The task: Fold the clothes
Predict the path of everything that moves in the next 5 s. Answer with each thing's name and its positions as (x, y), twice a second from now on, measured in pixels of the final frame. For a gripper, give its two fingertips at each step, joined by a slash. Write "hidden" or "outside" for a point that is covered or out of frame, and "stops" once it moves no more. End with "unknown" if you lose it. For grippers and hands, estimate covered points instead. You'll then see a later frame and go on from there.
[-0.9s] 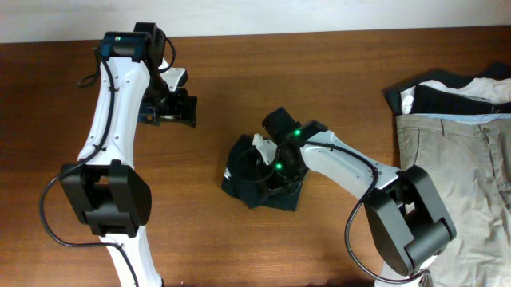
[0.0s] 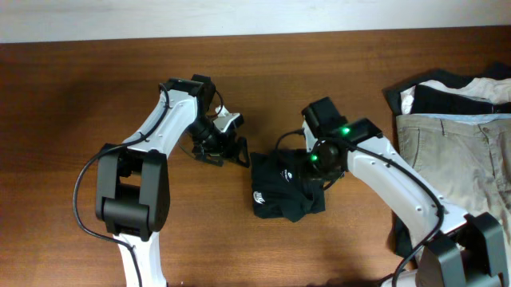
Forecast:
black folded garment with white logo: (287, 185) (287, 186) (293, 184) (301, 187) (291, 191) (284, 195) (288, 197) (278, 185) (263, 168) (202, 151) (123, 135)
robot's left gripper: (224, 165)/(249, 166) (221, 164)/(246, 166) (219, 164)/(245, 166) (232, 171)/(255, 170) (261, 195)/(261, 195) (235, 196)/(241, 197) (250, 187)/(263, 189) (227, 189)/(241, 191) (276, 194)/(277, 194) (82, 137)/(90, 133) (92, 64)/(138, 75)
robot's right gripper: (297, 177)/(307, 177) (281, 148)/(282, 148) (299, 155)/(299, 154) (328, 171)/(338, 172) (321, 162)/(334, 166) (302, 175)/(302, 175) (316, 175)/(331, 178) (302, 208)/(311, 210) (349, 140)/(369, 143) (357, 142)/(378, 147) (314, 131)/(336, 129)

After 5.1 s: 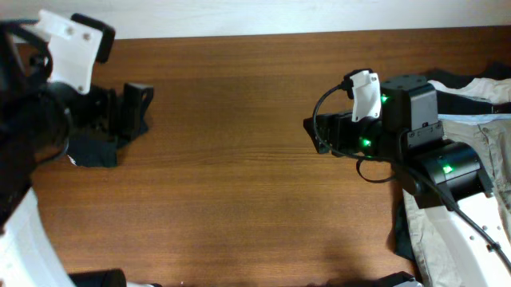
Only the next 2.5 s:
robot's left gripper: (95, 72)/(153, 93) (73, 102)/(142, 125) (72, 102)/(141, 125) (72, 102)/(141, 125) (131, 159)/(180, 174) (144, 183)/(187, 193)
robot's right gripper: (305, 122)/(337, 116) (312, 114)/(352, 92) (351, 190)/(391, 182) stops

